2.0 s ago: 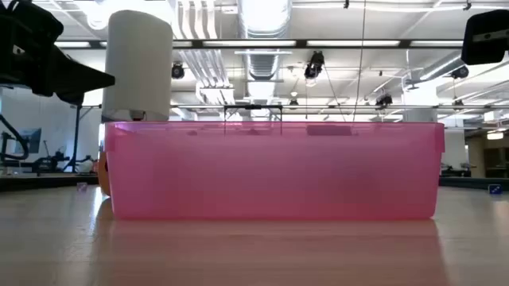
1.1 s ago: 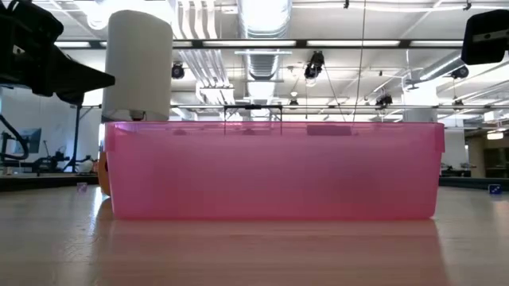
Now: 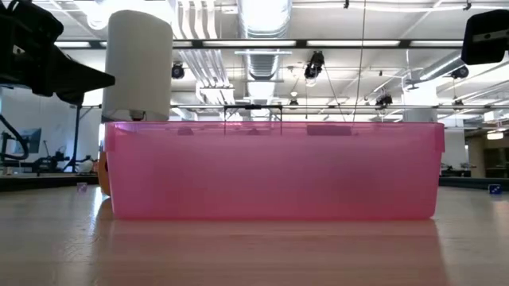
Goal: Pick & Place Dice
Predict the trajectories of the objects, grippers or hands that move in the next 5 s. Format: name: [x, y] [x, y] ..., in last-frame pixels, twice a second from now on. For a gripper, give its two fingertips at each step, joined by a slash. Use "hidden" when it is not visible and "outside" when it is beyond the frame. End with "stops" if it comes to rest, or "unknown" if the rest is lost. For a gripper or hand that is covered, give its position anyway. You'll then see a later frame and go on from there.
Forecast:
robot's right gripper: outside outside outside outside outside outside outside outside outside [415, 31]/[415, 31] [374, 50]/[374, 50]

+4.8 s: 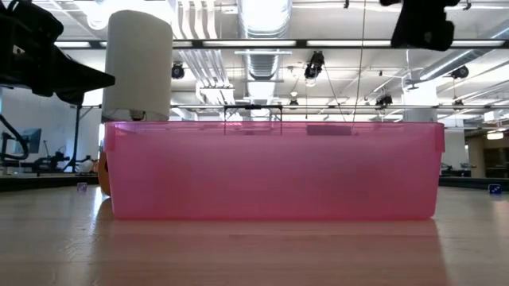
robot's right gripper: [391, 47]/[391, 47] [363, 53]/[363, 53] [354, 64]/[357, 72] [352, 74]/[357, 85] [351, 74]/[357, 86] [354, 81]/[360, 98] [371, 113]/[360, 122] [370, 132]/[357, 138] [367, 140]/[355, 146] [363, 134]/[351, 141] [365, 141]/[353, 148]

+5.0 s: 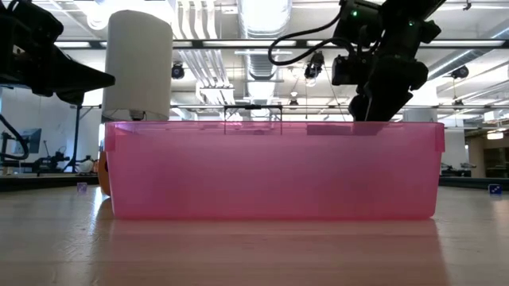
green foam die: hidden hidden hidden hidden hidden hidden hidden hidden [363, 137] [343, 85] [328, 77]
robot's right gripper: [365, 141]/[353, 148] [365, 139]/[354, 147] [367, 133]/[355, 143] [371, 146]/[359, 153] [374, 154]/[363, 161] [374, 154]/[363, 160] [375, 154]/[363, 160] [374, 154]/[364, 160] [367, 122]/[359, 129] [348, 67]/[339, 83] [336, 56]/[323, 81]

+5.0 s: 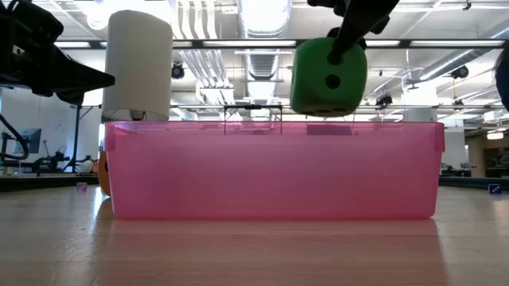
green foam die: [328, 77] [326, 91] [324, 105] [335, 167] stops
robot's left gripper: [115, 80]/[115, 80] [115, 81]/[115, 81] [115, 81]/[115, 80] [115, 81]/[115, 81] [115, 81]/[115, 81] [115, 81]/[115, 80] [115, 80]/[115, 80] [113, 26]/[113, 25] [117, 18]/[117, 17] [120, 32]/[120, 31] [133, 66]/[132, 65]
robot's right gripper: [336, 56]/[323, 81] [329, 72]/[317, 99] [327, 80]/[315, 107] [322, 83]/[311, 108] [308, 41]/[304, 67] [317, 4]/[314, 36] outside/[317, 26] outside/[319, 27] outside/[319, 29] outside/[321, 25] outside/[320, 25]

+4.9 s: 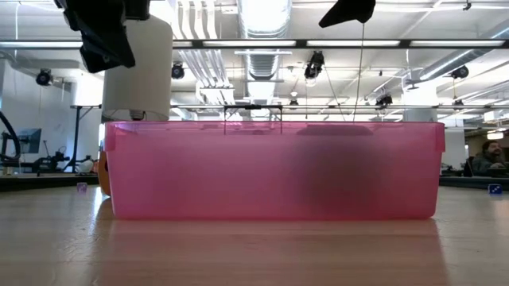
robot's left gripper: [133, 66]/[133, 66] [137, 60]/[137, 60] [139, 66]/[139, 58] [143, 75]/[145, 53] [151, 74]/[157, 41] [141, 78]/[155, 39] [130, 79]/[149, 54] [130, 96]/[154, 82] [132, 98]/[157, 84] [136, 110]/[165, 97] [142, 121]/[175, 109]

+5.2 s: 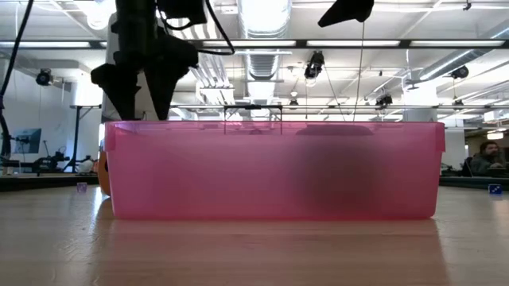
orange foam die: [131, 168] [134, 168] [126, 168] [119, 167] [118, 167] [118, 167] [118, 167] [118, 167] [118, 167] [122, 160] [139, 134]
robot's left gripper: [131, 125]/[162, 119] [130, 149]/[162, 137] [112, 150]/[141, 144] [109, 144]/[135, 138] [106, 150]/[133, 144] [106, 155]/[132, 150] [106, 156]/[133, 153] [105, 159]/[133, 159] [107, 158]/[133, 158] [113, 150]/[138, 149] [125, 126]/[149, 121]

